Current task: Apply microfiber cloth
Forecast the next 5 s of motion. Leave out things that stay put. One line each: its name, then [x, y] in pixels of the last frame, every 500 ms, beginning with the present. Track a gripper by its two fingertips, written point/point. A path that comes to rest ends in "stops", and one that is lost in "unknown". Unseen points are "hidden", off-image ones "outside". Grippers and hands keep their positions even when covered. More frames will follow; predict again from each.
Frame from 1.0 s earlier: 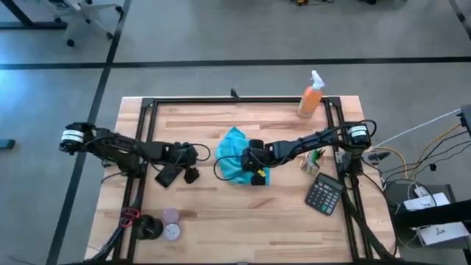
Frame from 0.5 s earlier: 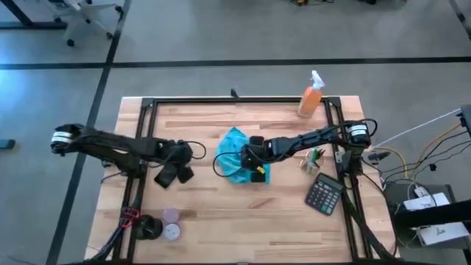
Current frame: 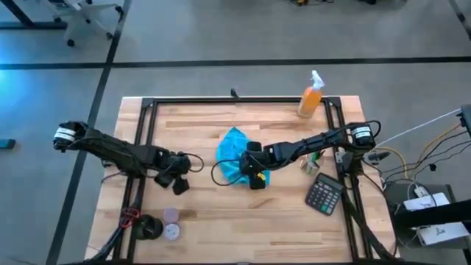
left gripper: [177, 174]/[164, 165] [175, 172]/[165, 161] [196, 169]/[187, 156] [196, 158]/[194, 153] [194, 151]/[193, 149] [189, 149]/[189, 148] [183, 147]/[183, 146] [184, 147]/[184, 146] [185, 149]/[185, 148] [185, 152]/[185, 151] [185, 159]/[185, 158]
right gripper: [247, 162]/[247, 158] [246, 166]/[246, 155] [241, 162]/[241, 151] [245, 155]/[245, 152] [261, 149]/[261, 147] [274, 153]/[274, 152] [288, 157]/[288, 155] [291, 159]/[291, 158] [296, 158]/[296, 156] stops

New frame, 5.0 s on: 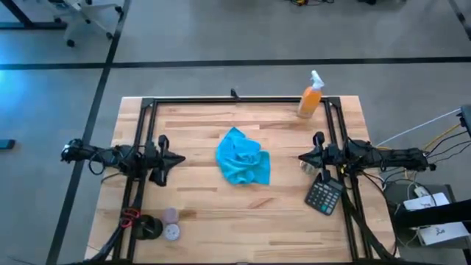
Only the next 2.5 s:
left gripper: [185, 159]/[185, 158] [187, 163]/[187, 162] [189, 165]/[189, 164] stops

